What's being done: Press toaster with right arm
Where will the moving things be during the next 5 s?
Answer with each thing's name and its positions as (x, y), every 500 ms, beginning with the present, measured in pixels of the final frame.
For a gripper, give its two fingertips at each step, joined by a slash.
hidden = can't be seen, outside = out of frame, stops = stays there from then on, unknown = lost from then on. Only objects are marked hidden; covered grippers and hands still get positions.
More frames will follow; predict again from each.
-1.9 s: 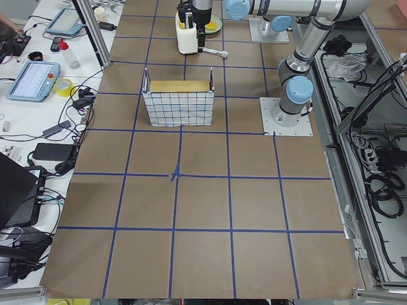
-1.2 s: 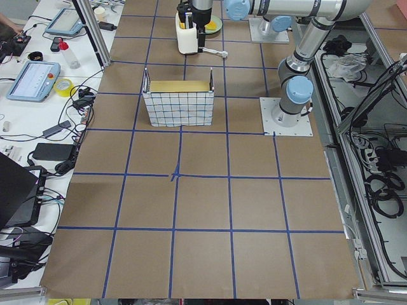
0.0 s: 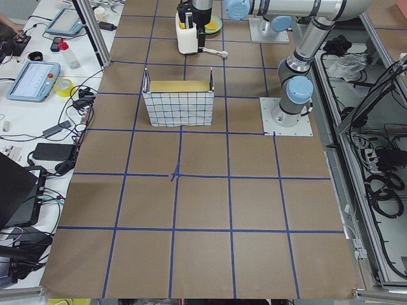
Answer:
robot's right gripper: outside outside outside outside outside outside outside outside outside (181, 3)/(181, 3) (182, 7)/(182, 7)

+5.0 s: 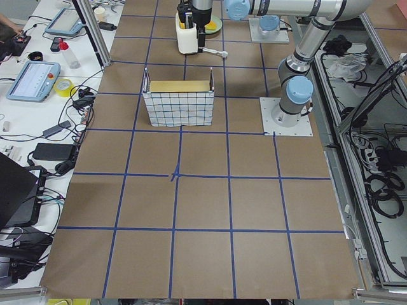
robot's right gripper: (182, 7)/(182, 7) (181, 7)/(181, 7) (182, 9)/(182, 9) (183, 10)/(183, 10) (183, 12)/(183, 12) (184, 14)/(184, 14) (184, 17)/(184, 17) stops

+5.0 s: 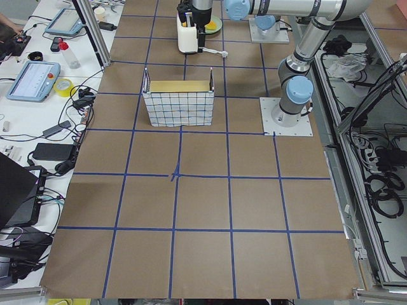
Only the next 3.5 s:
robot's right gripper: (184, 18)/(184, 18) (185, 10)/(185, 10) outside outside outside outside outside outside

